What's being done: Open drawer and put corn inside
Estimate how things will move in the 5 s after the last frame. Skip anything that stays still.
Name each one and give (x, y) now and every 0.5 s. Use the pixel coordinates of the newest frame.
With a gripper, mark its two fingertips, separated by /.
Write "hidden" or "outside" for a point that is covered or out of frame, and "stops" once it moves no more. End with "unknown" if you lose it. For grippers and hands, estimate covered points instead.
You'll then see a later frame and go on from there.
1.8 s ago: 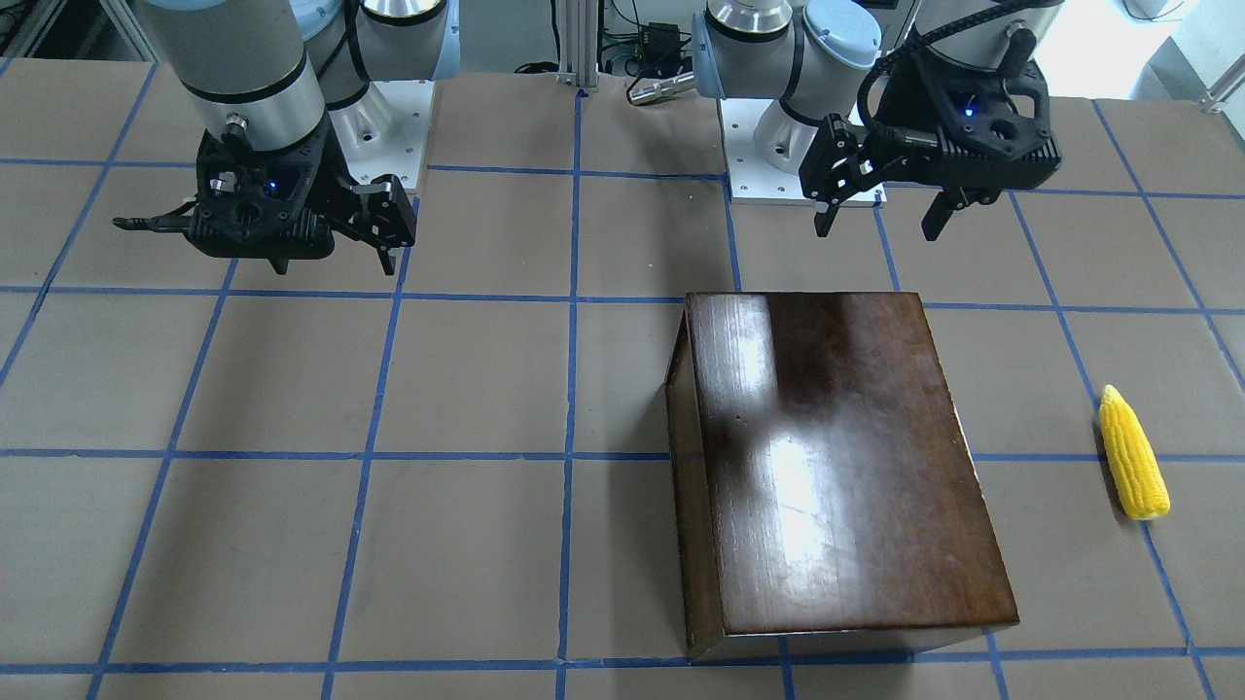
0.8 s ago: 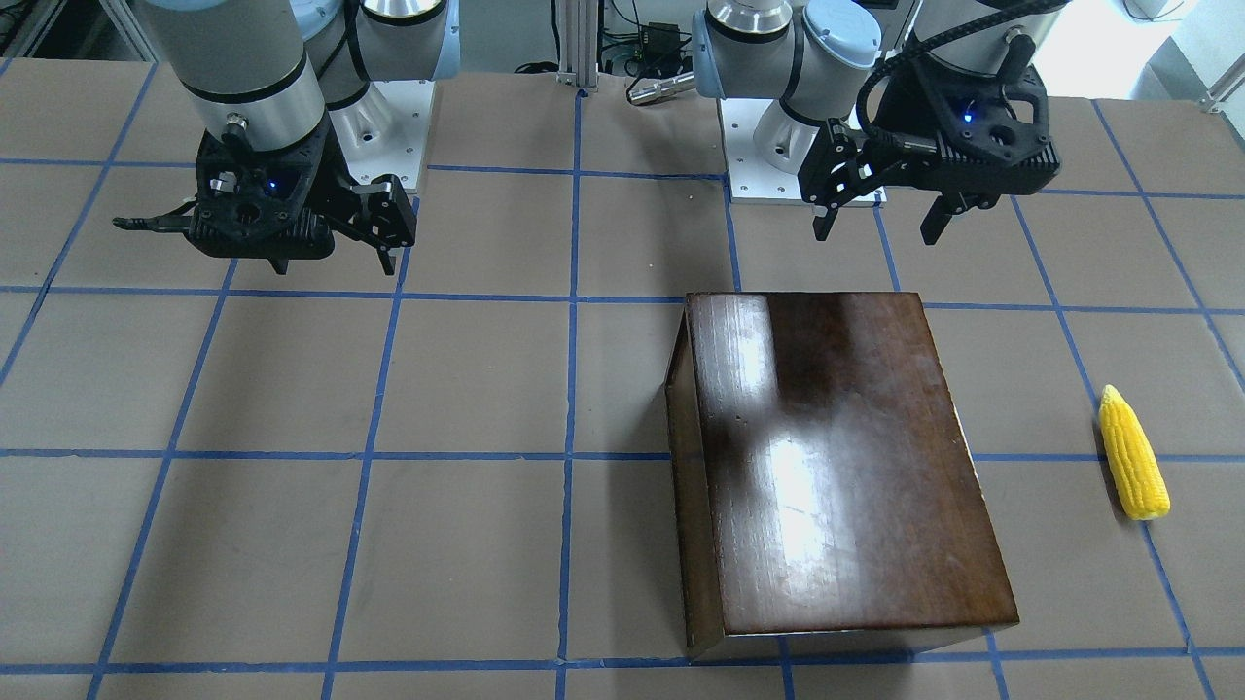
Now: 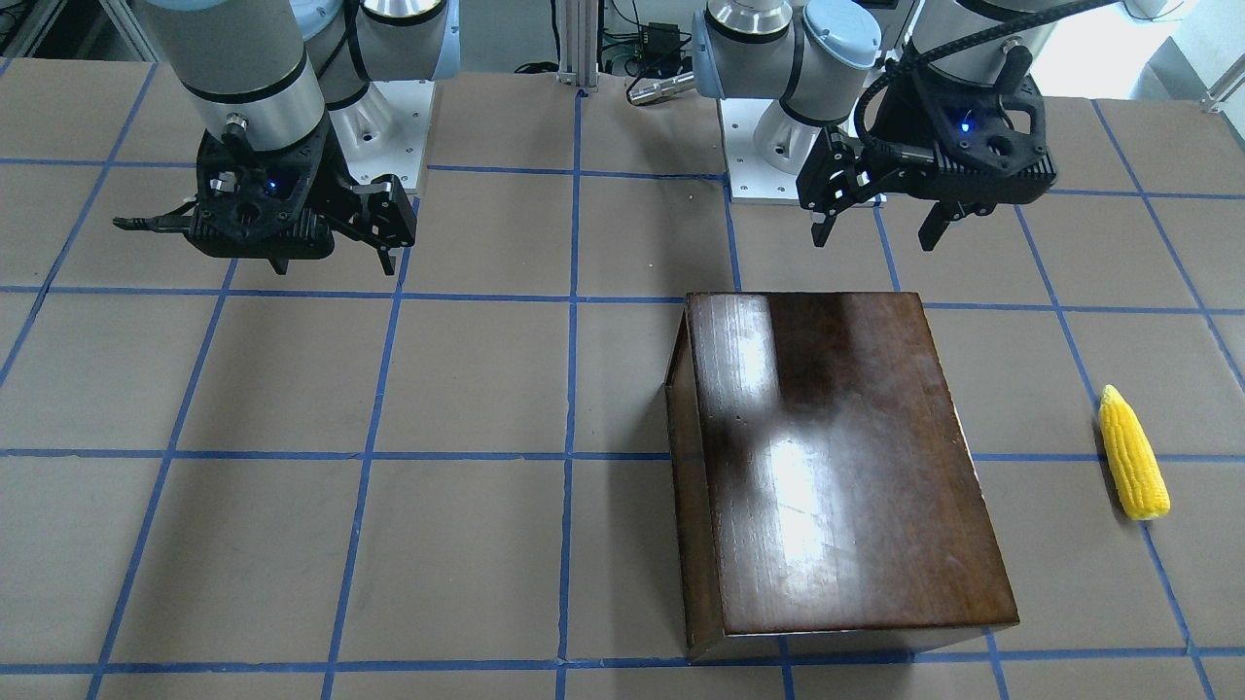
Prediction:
robot's left gripper: (918, 244)/(820, 241) (909, 241)/(812, 236) (917, 249)/(820, 244) (967, 265)/(871, 260) (1069, 333)/(980, 322) (1086, 414)/(1010, 404) (1060, 439)/(991, 427) (1043, 449)/(979, 438) (1039, 449)/(978, 440) (1022, 453)/(966, 445) (1010, 452)/(955, 444)

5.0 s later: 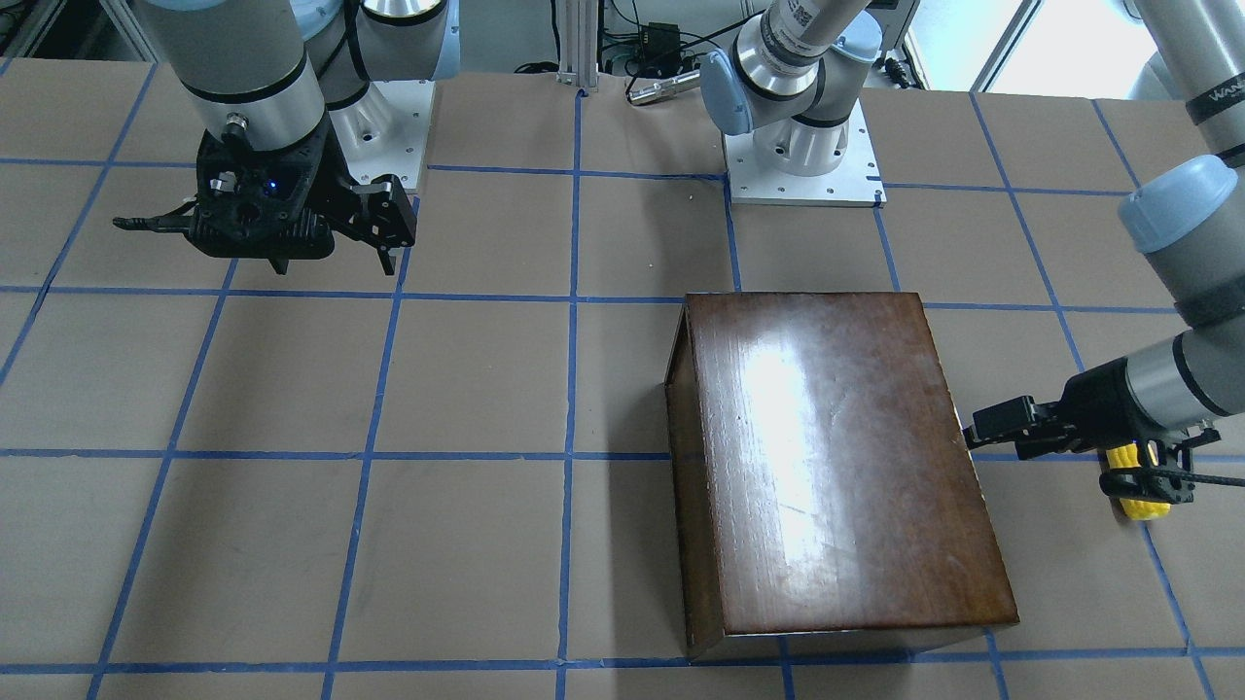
wooden drawer with pale interior: hidden hidden hidden (856, 469) (882, 468) (908, 467) (929, 466) (940, 465) (951, 463) stops
robot's left gripper: (1009, 452)/(955, 444) (1002, 455)/(949, 447) (1006, 467)/(952, 459) (1024, 470)/(969, 464) (1052, 467)/(1000, 465) (1076, 460)/(1025, 461) (1097, 453)/(1047, 457) (1113, 445)/(1063, 450) (1123, 438)/(1072, 443) (1161, 434)/(1106, 439) (1184, 429)/(1119, 427)

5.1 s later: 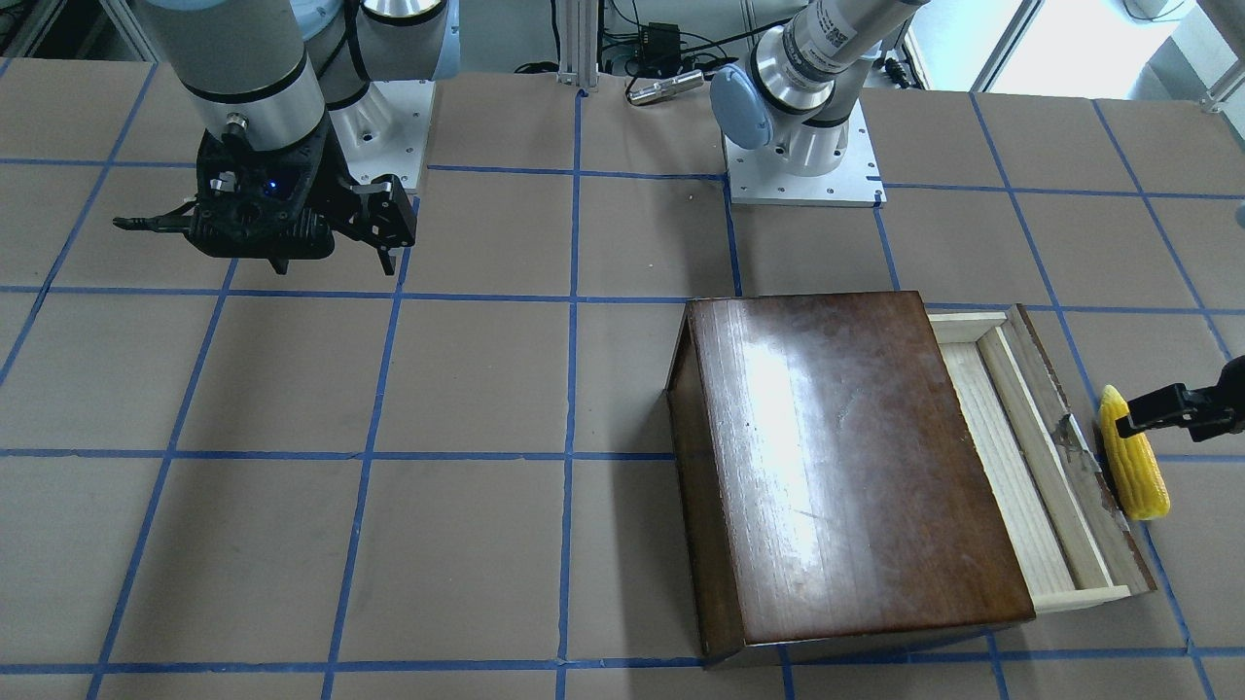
yellow corn cob: (1134, 453) (1134, 453) (1134, 453) (1134, 453) (1135, 453) (1140, 453) (1153, 454) (1144, 448) (1113, 434) (1082, 420) (1062, 426)
robot's left gripper: (1186, 433)/(1120, 430) (1205, 449)/(1136, 441) (1181, 462)/(1115, 450) (1178, 480)/(1113, 464) (1157, 480)/(1121, 471) (1144, 480)/(1126, 475) (1160, 480)/(1142, 477) (1210, 459)/(1189, 456) (1199, 443)/(1176, 441) (1100, 449)/(1076, 445) (1060, 456)/(1037, 452)

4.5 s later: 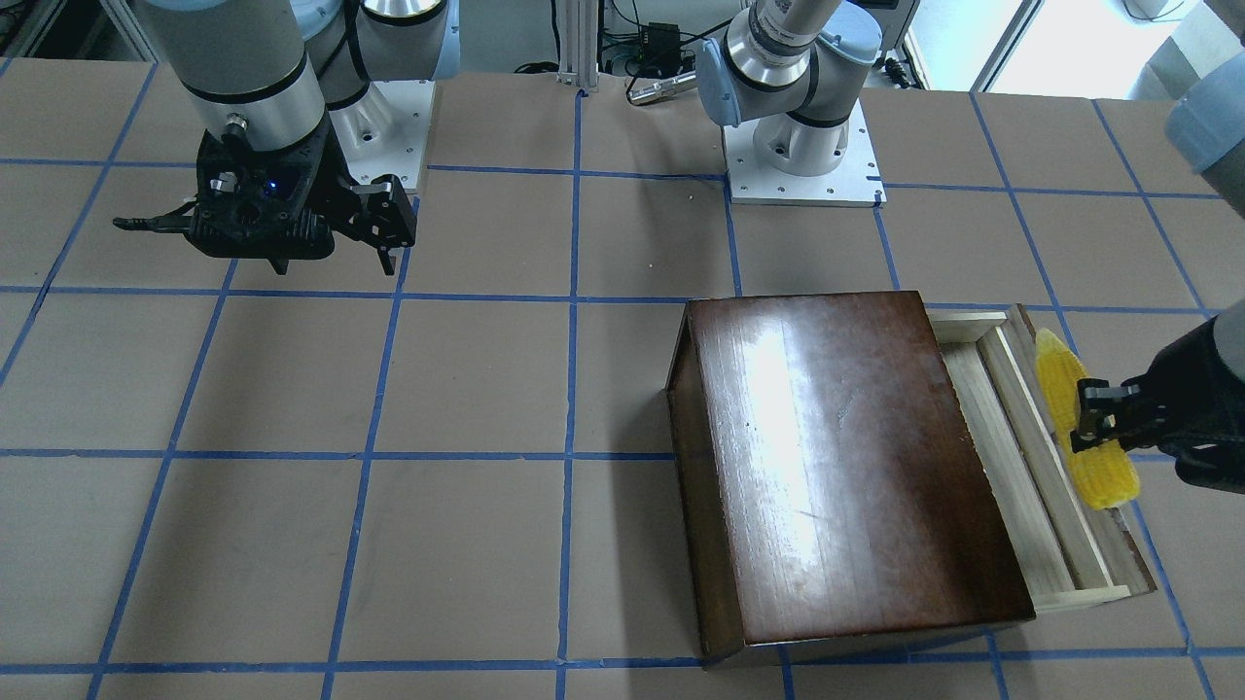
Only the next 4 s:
yellow corn cob: (1084, 420) (1064, 426) (1044, 431) (1033, 440) (1030, 450) (1028, 461) stops
robot's left gripper: (1104, 448)/(1080, 444) (1061, 456)/(1038, 451) (1049, 460)/(1027, 457) (1049, 456)/(1016, 452) (1097, 445)/(1012, 436) (1095, 404)/(1002, 397) (986, 343)/(883, 337) (883, 264)/(782, 258) (883, 264)/(786, 263)

